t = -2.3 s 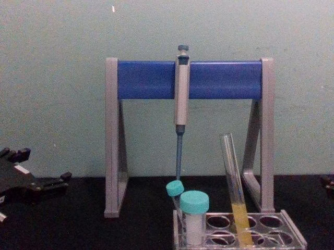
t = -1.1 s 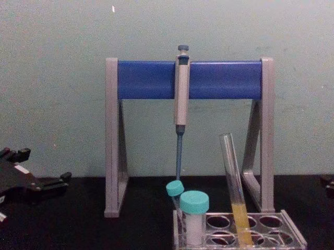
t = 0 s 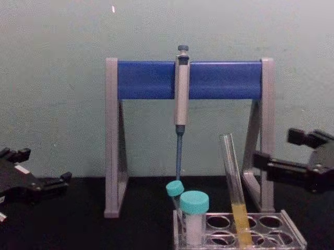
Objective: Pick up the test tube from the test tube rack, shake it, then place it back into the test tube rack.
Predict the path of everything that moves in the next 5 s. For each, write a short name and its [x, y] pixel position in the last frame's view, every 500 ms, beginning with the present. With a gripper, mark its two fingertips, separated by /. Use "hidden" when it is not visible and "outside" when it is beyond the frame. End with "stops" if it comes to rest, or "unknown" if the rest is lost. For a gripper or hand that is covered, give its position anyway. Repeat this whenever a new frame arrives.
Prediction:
glass test tube with yellow liquid: [237, 196] [237, 196] [237, 196] [237, 196] [237, 196] [237, 196] [238, 196] [246, 164] [258, 112] [264, 98] [265, 99]
robot's right gripper: [253, 157]/[286, 134] [218, 165]/[250, 146] [212, 174]/[244, 156] [211, 173]/[243, 156] [212, 172]/[242, 157] [220, 168]/[235, 160] [225, 166]/[233, 162] [227, 155]/[234, 151] [246, 84]/[255, 81] [268, 58]/[277, 56] [257, 66]/[265, 64]

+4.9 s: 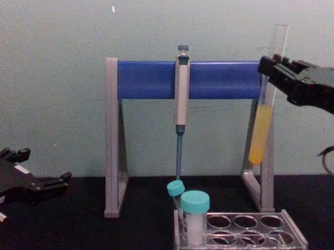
glass test tube with yellow liquid: [268, 95] [255, 115] [273, 119] [290, 123] [254, 115] [279, 137] [323, 147] [284, 123] [249, 128] [295, 143] [292, 125]
robot's right gripper: [263, 63]/[272, 61] [250, 78]/[257, 75] [296, 99]/[302, 96] [279, 92]/[287, 88] [250, 81]/[256, 79] [276, 94]/[280, 93] [312, 110]/[318, 107] [275, 91]/[283, 88] [243, 91]/[249, 89] [292, 108]/[298, 105] [280, 93]/[288, 89]

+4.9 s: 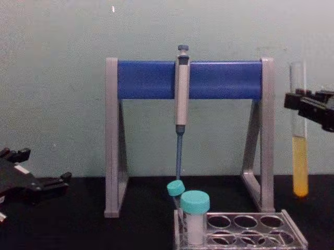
glass test tube with yellow liquid: [299, 130] [261, 106] [264, 124] [269, 133] [263, 136] [255, 145] [250, 154] [246, 162] [242, 176] [241, 185] [240, 193]
robot's right gripper: [288, 98]/[295, 94] [255, 73]/[262, 71] [256, 91]/[262, 89] [263, 96]/[269, 93] [256, 99]/[262, 97] [248, 111]/[254, 108] [243, 120]/[249, 117] [238, 128]/[244, 125] [232, 144]/[238, 140] [231, 154]/[237, 151] [229, 162]/[235, 158]

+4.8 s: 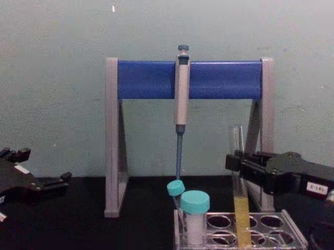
robot's right gripper: [229, 160]/[236, 156] [228, 167]/[234, 162] [229, 168]/[235, 164] [229, 168]/[235, 164] [222, 172]/[238, 161] [218, 175]/[244, 158] [218, 169]/[244, 152] [260, 109]/[295, 99] [294, 168]/outside [295, 180]/outside [295, 179]/outside

